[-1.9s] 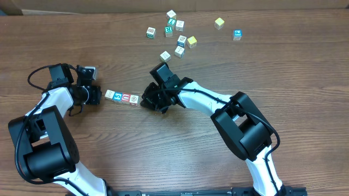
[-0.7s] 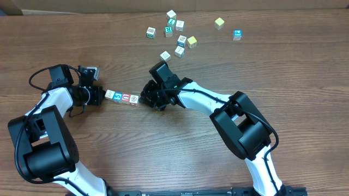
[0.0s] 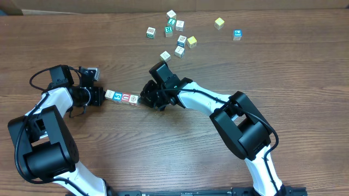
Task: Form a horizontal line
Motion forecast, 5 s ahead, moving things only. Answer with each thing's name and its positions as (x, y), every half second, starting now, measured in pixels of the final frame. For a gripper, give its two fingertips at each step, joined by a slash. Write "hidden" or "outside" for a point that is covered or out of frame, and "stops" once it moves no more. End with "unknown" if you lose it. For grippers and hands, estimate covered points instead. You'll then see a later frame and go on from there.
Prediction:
robot's left gripper: (105, 94)/(105, 94) (105, 95)/(105, 95) (105, 98)/(105, 98) (106, 100)/(106, 100) (102, 100)/(102, 100) (91, 86)/(91, 86) (115, 76)/(115, 76) (114, 82)/(114, 82) (111, 85)/(111, 85) (111, 88)/(111, 88) (112, 90)/(112, 90)
robot's right gripper: (140, 101)/(140, 101) (138, 99)/(138, 99) (139, 98)/(139, 98) (142, 97)/(143, 98) (150, 100)/(150, 100) (164, 92)/(164, 92) stops

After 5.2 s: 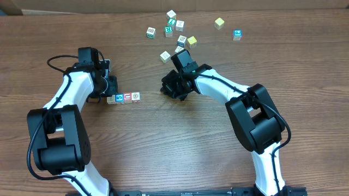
robot's left gripper: (112, 90)/(112, 90) (111, 86)/(111, 86) (115, 77)/(116, 77) (106, 56)/(106, 56) (96, 52)/(96, 52) (97, 52)/(97, 52) stops
robot's right gripper: (163, 91)/(165, 92) (163, 91)/(165, 92) (165, 91)/(165, 91) (171, 87)/(171, 87) (152, 96)/(152, 96) (149, 95)/(149, 95) (144, 98)/(144, 98) (144, 98)/(144, 98) (142, 101)/(142, 101) (142, 98)/(142, 98) (141, 97)/(141, 97)

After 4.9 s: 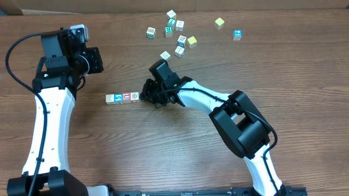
robot's left gripper: (97, 54)/(97, 54) (97, 54)/(97, 54) (97, 55)/(97, 55) (112, 74)/(112, 74) (135, 97)/(135, 97) (136, 110)/(136, 110) (133, 110)/(133, 110) (143, 115)/(143, 115) (133, 111)/(133, 111) stops
robot's right gripper: (141, 97)/(141, 97) (140, 96)/(140, 96) (141, 97)/(141, 97) (179, 84)/(179, 84) (183, 82)/(183, 82) (183, 82)/(183, 82) (184, 83)/(185, 84) (185, 83)/(185, 84) (186, 82)/(186, 83) stops

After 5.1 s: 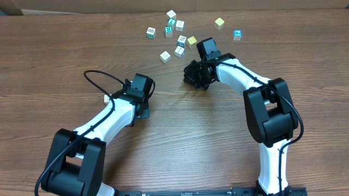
robot's left gripper: (133, 110)/(133, 110) (133, 109)/(133, 108) (133, 107)/(133, 107) (132, 106)/(132, 106) (132, 105)/(132, 105) (132, 105)/(132, 105) (132, 105)/(132, 105) (131, 104)/(131, 104) (131, 104)/(131, 104) (132, 106)/(132, 106) (134, 103)/(134, 103)

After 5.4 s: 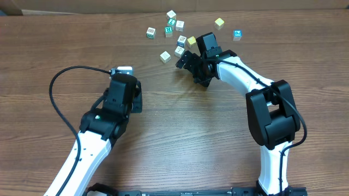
robot's left gripper: (119, 92)/(135, 91) (111, 95)/(140, 96) (111, 95)/(140, 96) (111, 96)/(140, 96) (111, 96)/(140, 96) (111, 96)/(140, 96) (111, 96)/(140, 96) (111, 96)/(140, 96) (110, 99)/(139, 100) (83, 91)/(117, 87) (89, 113)/(118, 110)
robot's right gripper: (179, 66)/(196, 79) (178, 67)/(197, 78) (184, 56)/(209, 57) (232, 78)/(266, 72) (259, 90)/(297, 86) (267, 103)/(304, 99) (260, 106)/(292, 103) (255, 110)/(285, 107) stops

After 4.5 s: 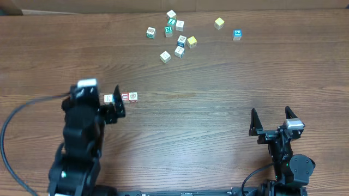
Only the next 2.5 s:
robot's left gripper: (83, 91)/(117, 87) (89, 113)/(118, 110) (91, 115)/(121, 114) stops

